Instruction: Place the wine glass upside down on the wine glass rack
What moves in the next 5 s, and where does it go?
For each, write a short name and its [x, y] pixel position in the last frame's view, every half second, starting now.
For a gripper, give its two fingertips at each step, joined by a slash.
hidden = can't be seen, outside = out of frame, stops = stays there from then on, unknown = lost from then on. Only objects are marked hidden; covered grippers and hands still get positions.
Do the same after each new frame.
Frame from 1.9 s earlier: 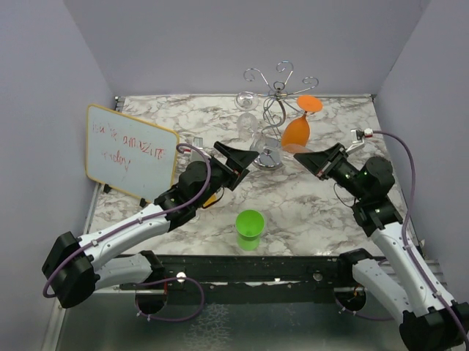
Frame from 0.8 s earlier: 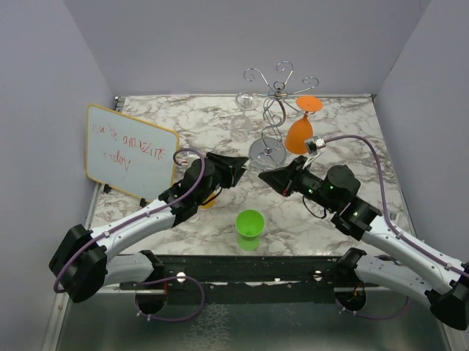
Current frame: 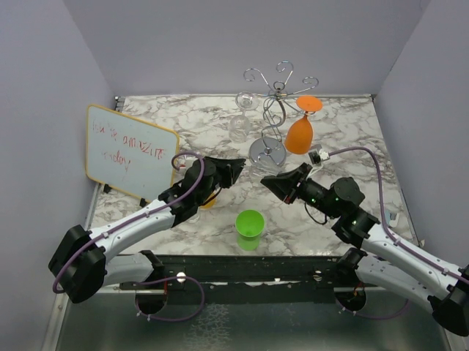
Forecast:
clear wine glass: [256, 169] [253, 169] [242, 170] [237, 170] [243, 165] [251, 173] [254, 176] [260, 175] [277, 170] [282, 156] [273, 148]
robot's left gripper: [243, 161]/[243, 159] [238, 154]/[238, 154] [227, 152]/[227, 152] [227, 148]/[227, 148] [240, 138]/[240, 138] [253, 144]/[253, 144] [257, 147]/[257, 147] [256, 145]/[261, 152] [247, 144]/[257, 159] [230, 141]/[248, 144] [221, 149]/[242, 149]
robot's right gripper: [262, 180]/[263, 179] [262, 187]/[265, 182] [271, 190]/[277, 186] [275, 169]/[287, 164] [251, 161]/[263, 151] [246, 160]/[252, 153] [245, 159]/[245, 159] [251, 159]/[251, 159] [276, 155]/[277, 155] [289, 146]/[290, 145] [281, 133]/[281, 133]

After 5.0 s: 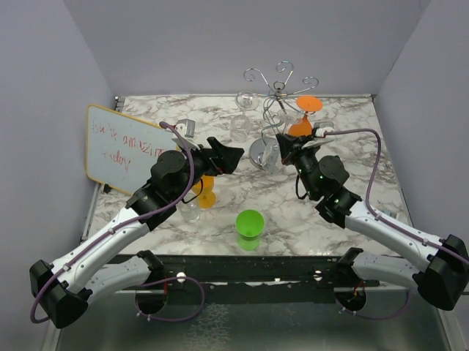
clear wine glass: [273, 148] [271, 142] [265, 140] [262, 142] [263, 144] [265, 146] [268, 145] [269, 141] [270, 136] stops
robot's left gripper: [221, 149]/[242, 149] [220, 150]/[242, 150] [219, 152]/[241, 151] [218, 152]/[240, 152] [218, 152]/[240, 151] [218, 152]/[240, 151] [218, 152]/[240, 151] [217, 152]/[239, 151] [219, 147]/[243, 150] [231, 176]/[248, 190] [236, 211]/[248, 221]
robot's right gripper: [281, 133]/[281, 133] [278, 125]/[278, 125] [267, 123]/[268, 123] [258, 127]/[259, 127] [261, 134]/[262, 133] [267, 133]/[267, 133] [270, 132]/[271, 132] [262, 135]/[274, 131] [270, 149]/[286, 142] [292, 174]/[306, 171] [291, 184]/[304, 184]

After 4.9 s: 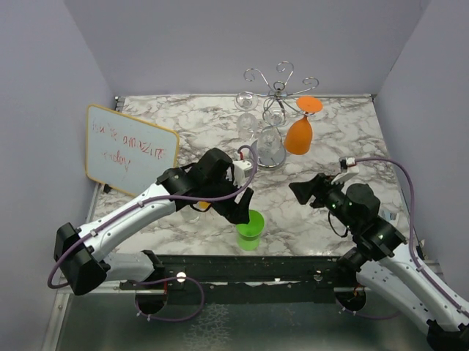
green wine glass: [250, 229] [248, 233] [258, 218] [270, 198] [274, 189] [273, 189] [272, 192] [279, 192] [292, 178] [288, 178] [284, 182]
robot's left gripper: [236, 209]/[249, 221] [241, 223]/[246, 228] [250, 213]/[250, 213] [257, 190]/[257, 190] [259, 182]/[259, 182] [259, 182]/[259, 182] [248, 182]/[260, 192] [235, 183]/[253, 192] [248, 165]/[266, 169] [262, 164]/[280, 163] [273, 157]/[278, 155]
robot's right gripper: [291, 183]/[304, 183] [294, 187]/[306, 187] [293, 193]/[302, 202] [294, 189]/[295, 200] [288, 181]/[288, 192] [284, 180]/[284, 184] [283, 179]/[283, 181] [290, 178]/[291, 179] [299, 164]/[301, 163] [286, 170]/[288, 168] [281, 177]/[283, 175]

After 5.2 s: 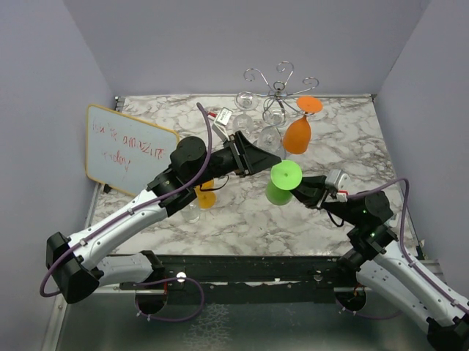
green wine glass: [283, 183] [282, 185] [283, 186] [279, 185] [269, 176] [219, 125] [204, 94] [216, 88] [234, 92] [245, 89] [249, 84]
robot's left gripper: [277, 160]/[281, 159] [270, 163]/[280, 162] [261, 166]/[275, 164] [276, 172]/[278, 171] [275, 171]/[275, 171] [221, 111]/[221, 111] [213, 77]/[213, 77] [228, 76]/[228, 76] [239, 75]/[239, 75] [246, 68]/[246, 68] [252, 67]/[252, 67]
robot's right gripper: [280, 179]/[281, 176] [278, 182]/[279, 180] [279, 181]/[280, 179] [276, 182]/[277, 179] [275, 189]/[282, 173] [284, 188]/[293, 173] [287, 178]/[297, 169] [289, 175]/[298, 168] stops

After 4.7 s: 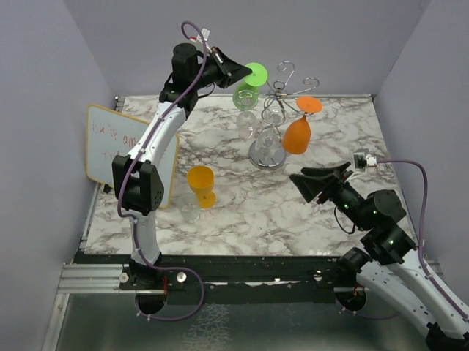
yellow wine glass: [202, 186] [202, 186] [202, 186] [202, 186] [202, 186] [202, 186] [202, 186] [201, 186] [205, 184] [230, 187] [256, 190]
robot's left gripper: [249, 69]/[249, 69] [253, 63]/[253, 63] [243, 63]/[243, 63] [240, 69]/[241, 68] [227, 79]/[232, 74] [205, 105]/[216, 100] [199, 165]/[220, 165] [207, 175]/[217, 176] [217, 177]/[217, 177] [249, 189]/[249, 189] [269, 199]/[269, 199]
robot's right gripper: [291, 174]/[301, 168] [292, 174]/[301, 168] [291, 174]/[301, 168] [291, 174]/[301, 168] [290, 175]/[300, 170] [296, 175]/[307, 173] [300, 177]/[311, 176] [298, 181]/[310, 180] [295, 187]/[306, 189] [288, 187]/[293, 193] [289, 188]/[290, 199]

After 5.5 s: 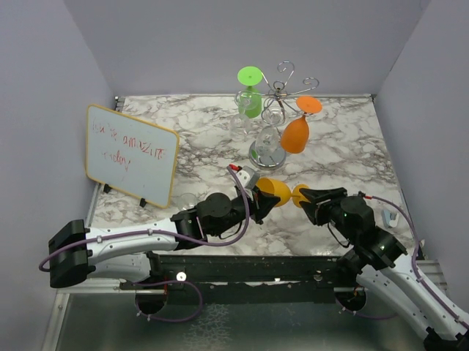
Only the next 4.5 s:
yellow wine glass: [281, 193] [283, 192] [286, 192] [287, 194] [288, 195] [286, 195] [282, 197] [279, 196] [267, 189] [262, 190]
robot's left gripper: [280, 197]/[280, 197] [284, 199]/[284, 199] [286, 201]/[286, 201] [274, 197]/[289, 210] [273, 181]/[291, 191] [280, 181]/[294, 183] [281, 179]/[287, 176] [284, 180]/[284, 180] [267, 175]/[267, 175] [265, 179]/[265, 179]
robot's right gripper: [301, 189]/[301, 201] [301, 187]/[300, 197] [296, 189]/[296, 191] [299, 187]/[299, 188] [301, 177]/[301, 177] [292, 180]/[292, 179] [285, 189]/[285, 188] [282, 196]/[287, 187] [285, 204]/[293, 189] [283, 183]/[290, 182]

